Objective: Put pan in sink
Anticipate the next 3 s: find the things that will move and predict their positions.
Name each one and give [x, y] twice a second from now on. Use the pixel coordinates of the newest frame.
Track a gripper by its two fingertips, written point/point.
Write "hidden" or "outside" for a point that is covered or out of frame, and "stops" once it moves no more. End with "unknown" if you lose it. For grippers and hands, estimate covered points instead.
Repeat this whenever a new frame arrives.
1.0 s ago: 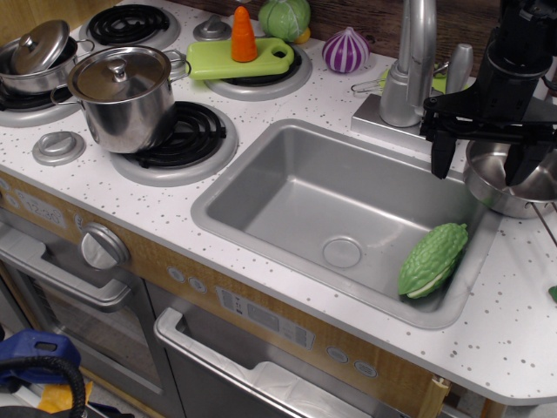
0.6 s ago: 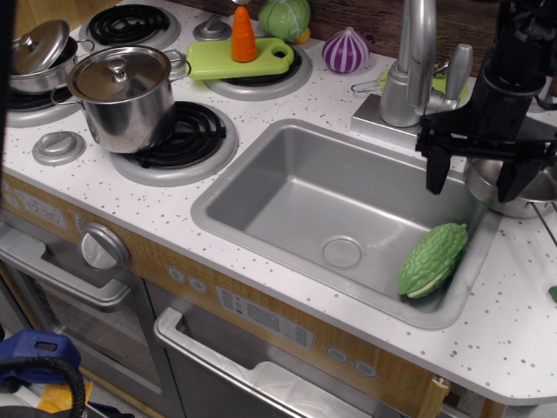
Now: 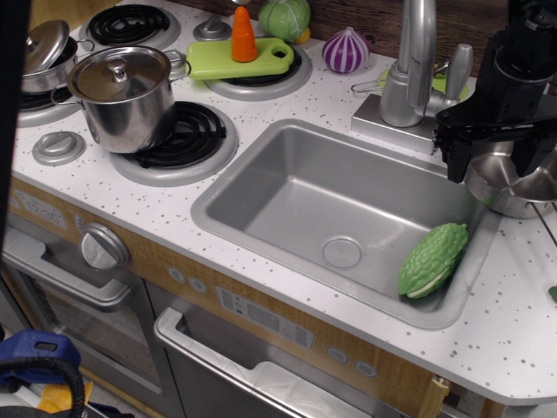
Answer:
small steel pan with wire handle: [517, 177] [517, 177] [517, 177] [506, 182] [495, 186] [423, 194] [367, 207]
black robot gripper: [456, 181]/[523, 175] [438, 184]/[501, 178] [438, 192]/[486, 181] [435, 194]/[468, 184] [433, 195]/[449, 186] [362, 201]/[379, 191] [309, 214]/[324, 207]

